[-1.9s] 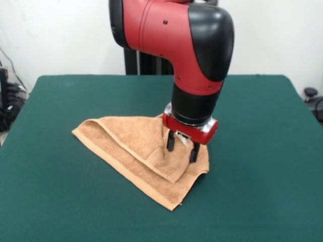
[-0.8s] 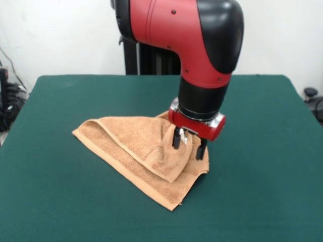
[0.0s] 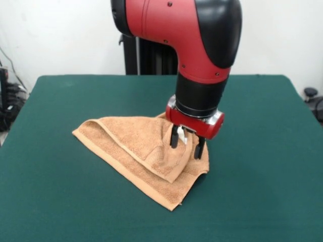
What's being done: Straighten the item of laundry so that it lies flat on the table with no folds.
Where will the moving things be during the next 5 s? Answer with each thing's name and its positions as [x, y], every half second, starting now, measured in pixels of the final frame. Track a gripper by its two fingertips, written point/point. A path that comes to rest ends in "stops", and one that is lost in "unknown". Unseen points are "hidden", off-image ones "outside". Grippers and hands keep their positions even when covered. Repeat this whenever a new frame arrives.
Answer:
orange towel: [152, 150] [152, 150] [153, 150] [153, 150] [153, 150] [153, 150] [153, 150] [153, 149] [152, 147] [151, 142] [150, 134]
gripper: [196, 158]/[178, 150] [195, 159]/[178, 151] [196, 161]/[180, 153] [196, 162]/[180, 154] [186, 157]/[186, 157] [186, 156]/[186, 156] [184, 153]/[184, 153] [168, 142]/[168, 142] [140, 122]/[140, 122] [146, 100]/[146, 100] [159, 71]/[159, 71]

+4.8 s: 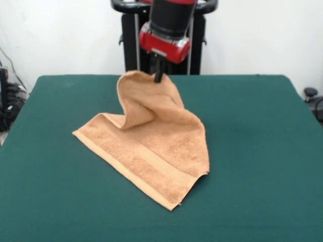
orange towel: [151, 137] [149, 129] [148, 125] [148, 127] [149, 127] [148, 124] [139, 113] [142, 114] stops
gripper: [155, 82]/[155, 82] [157, 55]/[157, 55] [146, 47]/[146, 47] [146, 57]/[146, 57] [160, 65]/[160, 65] [155, 59]/[155, 59] [131, 54]/[131, 54] [141, 56]/[141, 56] [163, 57]/[153, 52] stops

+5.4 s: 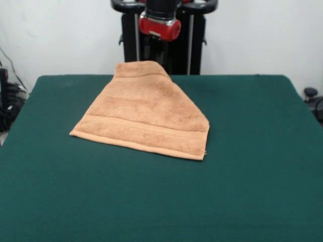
gripper: [161, 64]/[149, 60] [156, 78]/[143, 74] [155, 92]/[142, 88] [160, 104]/[146, 100] [174, 111]/[159, 109] [176, 107]/[161, 108] [184, 110]/[168, 113] [181, 113]/[165, 118] [160, 119]/[145, 125] [149, 123]/[133, 130] [139, 117]/[123, 124]

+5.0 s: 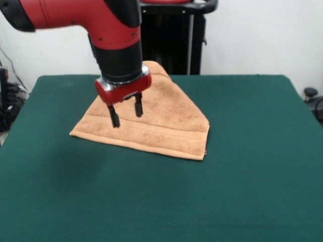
gripper: [139, 117]/[123, 124] [125, 109]/[107, 116] [111, 112]/[93, 120] [108, 120]/[90, 127] [107, 122]/[91, 130] [106, 122]/[89, 130] [97, 121]/[79, 129] [87, 126]/[68, 133] [87, 129]/[69, 137] [87, 129]/[69, 137] [101, 134]/[84, 143]

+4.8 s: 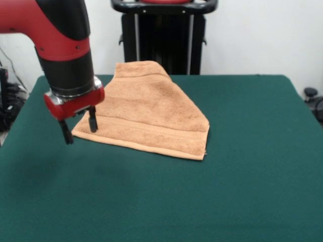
gripper: [94, 132]/[76, 140] [115, 138]/[99, 147] [120, 138]/[105, 148] [115, 136]/[99, 145] [110, 134]/[94, 143] [109, 134]/[93, 143] [101, 131]/[85, 140] [95, 130]/[79, 139] [88, 131]/[72, 139] [87, 132]/[71, 140] [93, 135]/[77, 143]

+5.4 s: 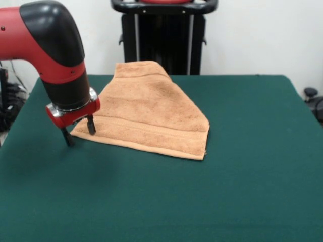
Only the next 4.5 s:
gripper: [93, 135]/[77, 143] [89, 136]/[80, 141] [85, 139]/[85, 139] [85, 139]/[85, 139] [85, 139]/[85, 139] [85, 139]/[85, 139] [85, 140]/[85, 140] [84, 140]/[84, 140] [83, 140]/[83, 140] [78, 143]/[78, 143]

